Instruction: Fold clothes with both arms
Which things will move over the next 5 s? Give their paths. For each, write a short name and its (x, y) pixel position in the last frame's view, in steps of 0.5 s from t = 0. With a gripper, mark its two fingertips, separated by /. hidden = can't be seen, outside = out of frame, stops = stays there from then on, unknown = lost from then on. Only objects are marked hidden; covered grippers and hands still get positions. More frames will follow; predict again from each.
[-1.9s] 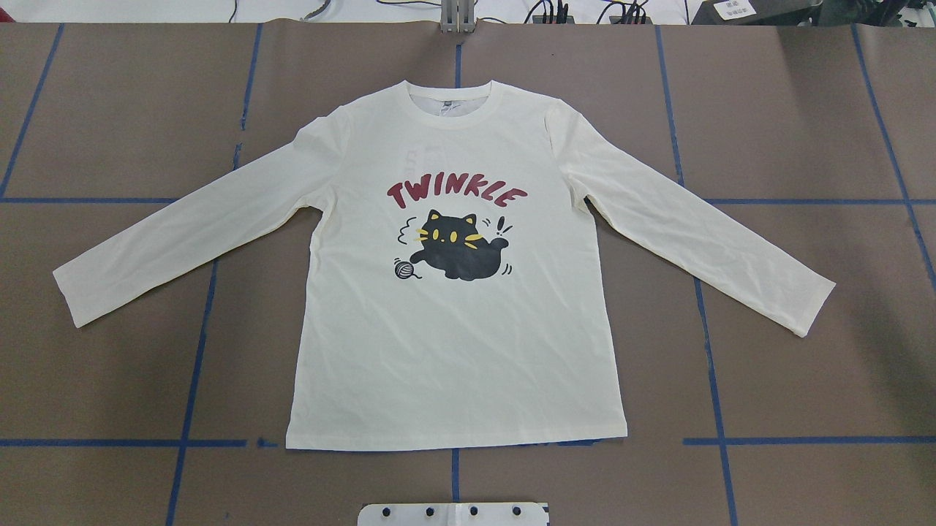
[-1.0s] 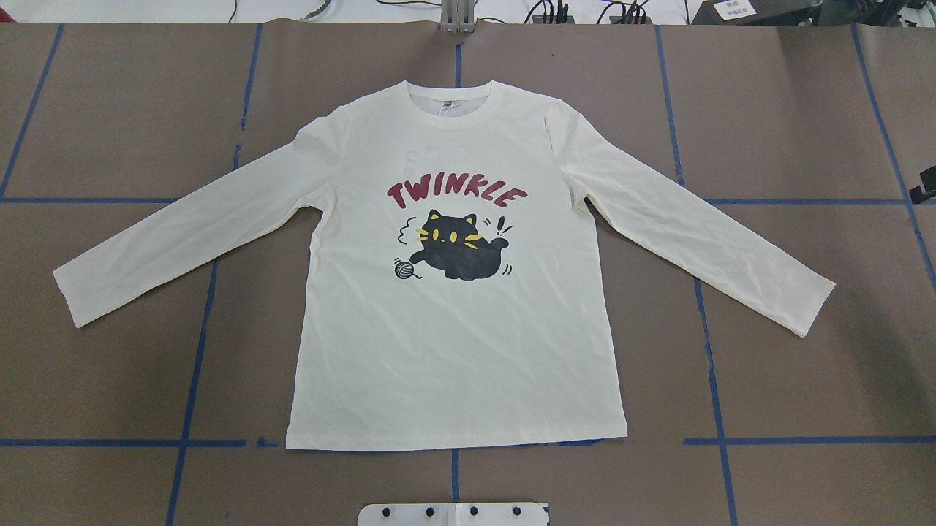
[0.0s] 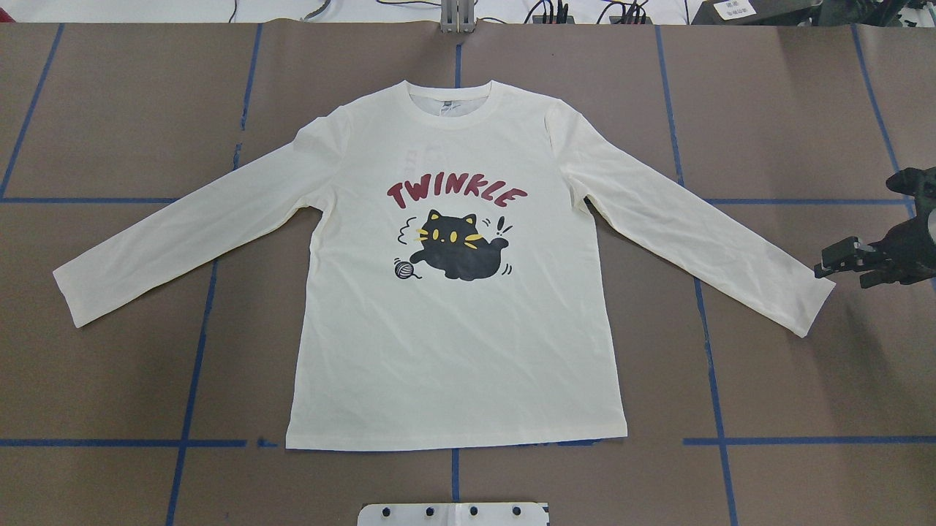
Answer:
white long-sleeve cat shirt: (450, 266) (450, 266) (450, 266) (450, 266) (450, 266) (446, 265) (434, 264) (422, 269) stops
robot's right gripper: (817, 273)/(860, 282) (813, 280)/(852, 288) (809, 277)/(843, 285) (812, 279)/(839, 286) (822, 285)/(823, 286) (744, 248)/(745, 248) (578, 162)/(579, 163) (400, 140)/(400, 140) (314, 152)/(314, 152) (295, 156)/(295, 157) (296, 159)/(297, 160)

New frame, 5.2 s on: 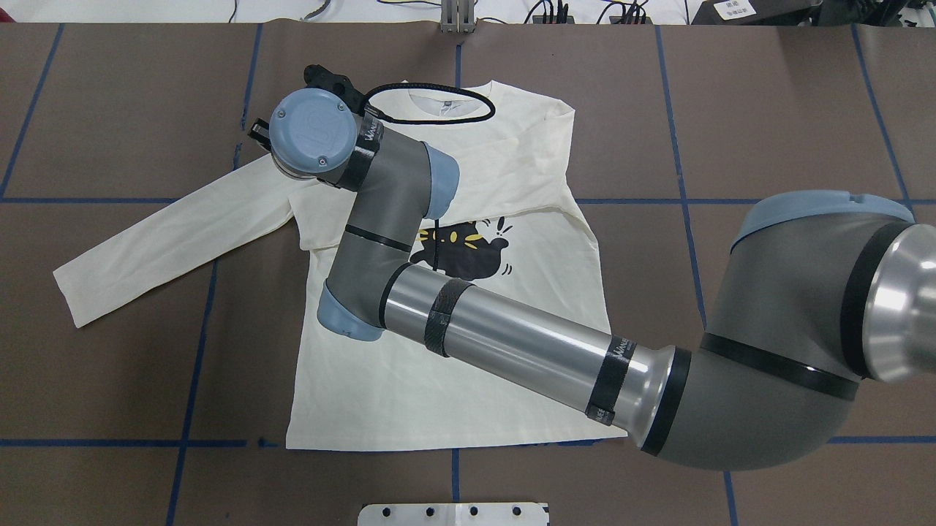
robot's left gripper: outside outside outside/(41, 216) (28, 253)/(69, 259) (38, 265)/(73, 271) (46, 271)/(76, 276) (62, 273)/(71, 275) (74, 270)/(75, 270) (56, 271)/(81, 275) (48, 270)/(74, 275) (49, 269)/(72, 273)
robot's right gripper: (287, 155)/(305, 166) (275, 137)/(327, 170) (389, 121)/(436, 156) (451, 116)/(497, 151) (456, 121)/(502, 155) (457, 123)/(502, 156) (457, 126)/(502, 159) (461, 132)/(506, 164) (460, 134)/(505, 166) stops

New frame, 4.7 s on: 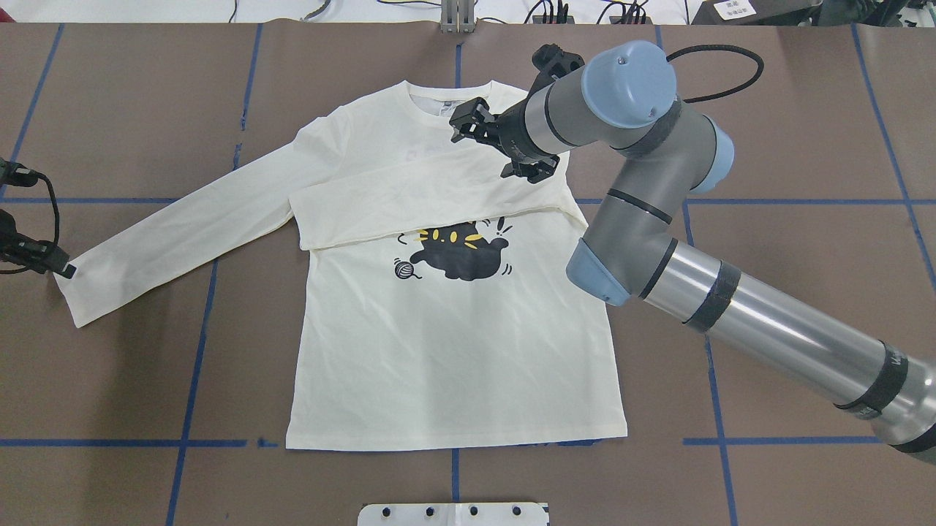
white long-sleeve cat shirt: (420, 270) (420, 270) (420, 270) (420, 270) (420, 270) (420, 270) (420, 270) (420, 270) (425, 270) (439, 270) (449, 273)
robot's left gripper: (47, 269)/(73, 274) (51, 269)/(71, 273) (61, 272)/(63, 273) (55, 272)/(68, 275) (52, 277)/(74, 282) (50, 278)/(74, 283) (52, 275)/(78, 281) (69, 276)/(71, 277) (109, 258)/(109, 258) (268, 190)/(269, 190) (435, 122)/(436, 121)
robot's right gripper: (456, 138)/(502, 170) (455, 138)/(501, 170) (457, 139)/(502, 171) (457, 140)/(502, 172) (456, 141)/(501, 173) (453, 144)/(498, 176) (452, 146)/(497, 177) (451, 147)/(497, 178) (463, 147)/(507, 178) (568, 139)/(612, 167) (674, 133)/(718, 155)

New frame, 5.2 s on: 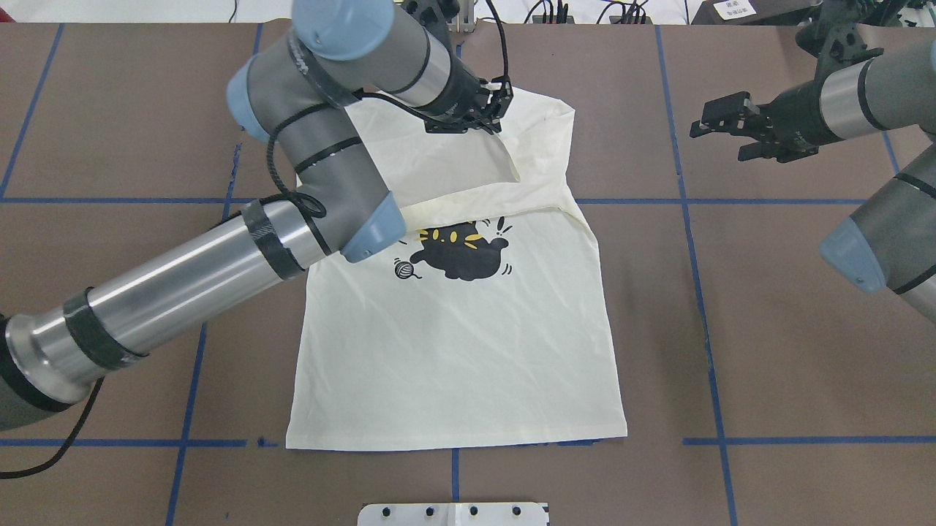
robot's left gripper: (497, 127)/(498, 126) (566, 188)/(568, 188) (580, 212)/(582, 211) (565, 208)/(609, 194) (428, 222)/(472, 212) (377, 222)/(419, 214) (369, 224)/(415, 214) (367, 225)/(413, 215) (367, 226)/(413, 216) (368, 228)/(413, 218) (370, 245)/(416, 232)
robot's right gripper: (693, 132)/(737, 154) (704, 137)/(748, 159) (704, 140)/(748, 162) (688, 154)/(732, 180) (608, 266)/(651, 297) (576, 370)/(620, 402) (586, 410)/(630, 441) (599, 420)/(638, 446) (606, 427)/(630, 443) (614, 434)/(619, 437) (614, 436)/(614, 436)

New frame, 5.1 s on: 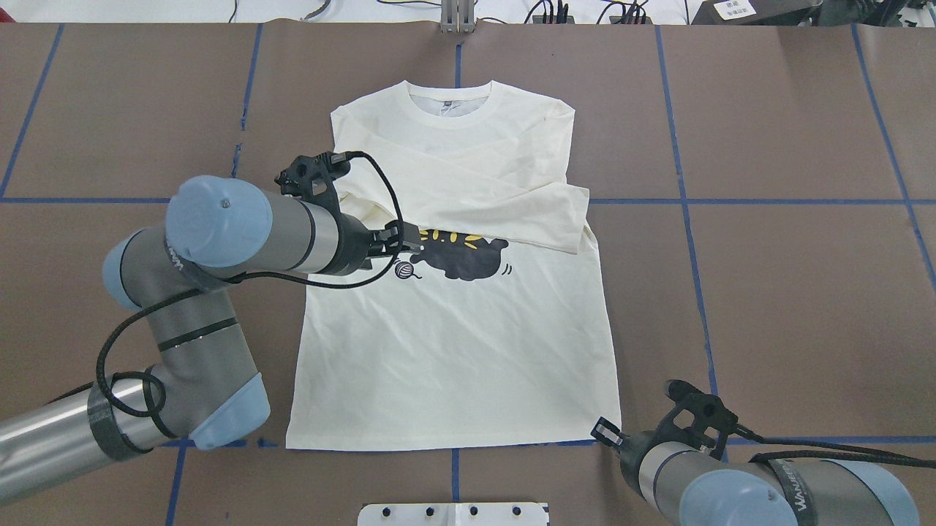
white long-sleeve cat shirt: (455, 276) (460, 284) (462, 288) (462, 288) (463, 289) (466, 298) (469, 290) (468, 254) (464, 209) (462, 195) (461, 190)
robot's left gripper: (371, 264)/(416, 250) (315, 384)/(360, 366) (289, 437)/(334, 418) (287, 457)/(328, 442) (303, 450)/(307, 448) (306, 457)/(308, 456) (329, 455)/(331, 454) (338, 307)/(340, 306) (330, 187)/(332, 186) (323, 132)/(325, 131) (323, 123)/(325, 122)
robot's right gripper: (614, 438)/(614, 438) (628, 452)/(628, 452) (630, 456)/(631, 456) (630, 456)/(630, 456) (629, 456)/(630, 456) (639, 458)/(640, 459) (643, 440)/(644, 440) (631, 316)/(631, 317) (629, 175)/(629, 175) (595, 115)/(596, 115) (577, 101)/(577, 102)

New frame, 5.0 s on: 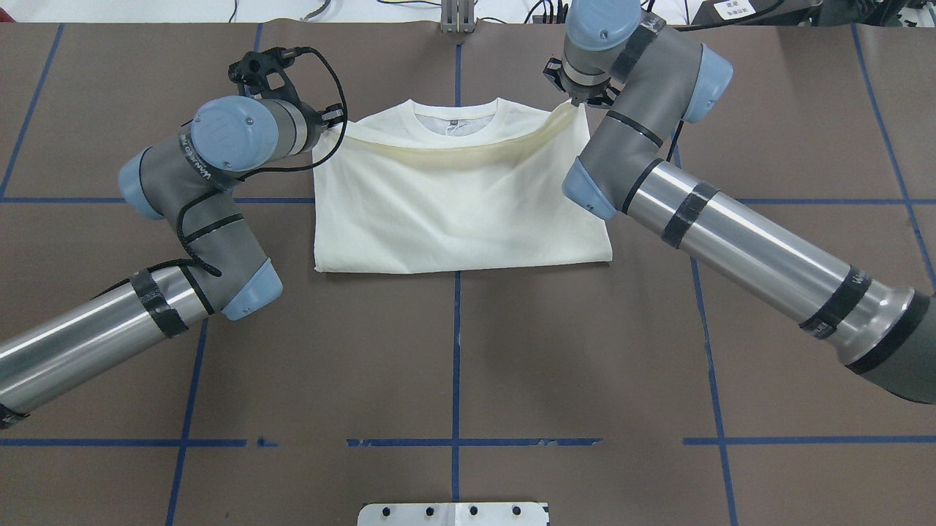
white long-sleeve cat shirt: (461, 190) (458, 188) (457, 187) (458, 187) (458, 187) (458, 187) (458, 187) (458, 187) (490, 244) (530, 313) (556, 358)
robot's left gripper: (324, 123)/(325, 122) (318, 123)/(322, 121) (314, 99)/(338, 89) (306, 71)/(330, 59) (301, 71)/(325, 60) (298, 78)/(321, 67) (293, 84)/(316, 73) (293, 84)/(316, 72) (296, 82)/(319, 71) (313, 84)/(333, 73) (344, 112)/(364, 101)
robot's right gripper: (577, 102)/(578, 102) (573, 114)/(573, 114) (587, 116)/(588, 116) (597, 124)/(611, 131) (602, 155)/(623, 168) (585, 215)/(613, 237) (585, 235)/(613, 257) (596, 245)/(604, 251) (604, 267)/(605, 268) (622, 447)/(623, 448) (598, 514)/outside

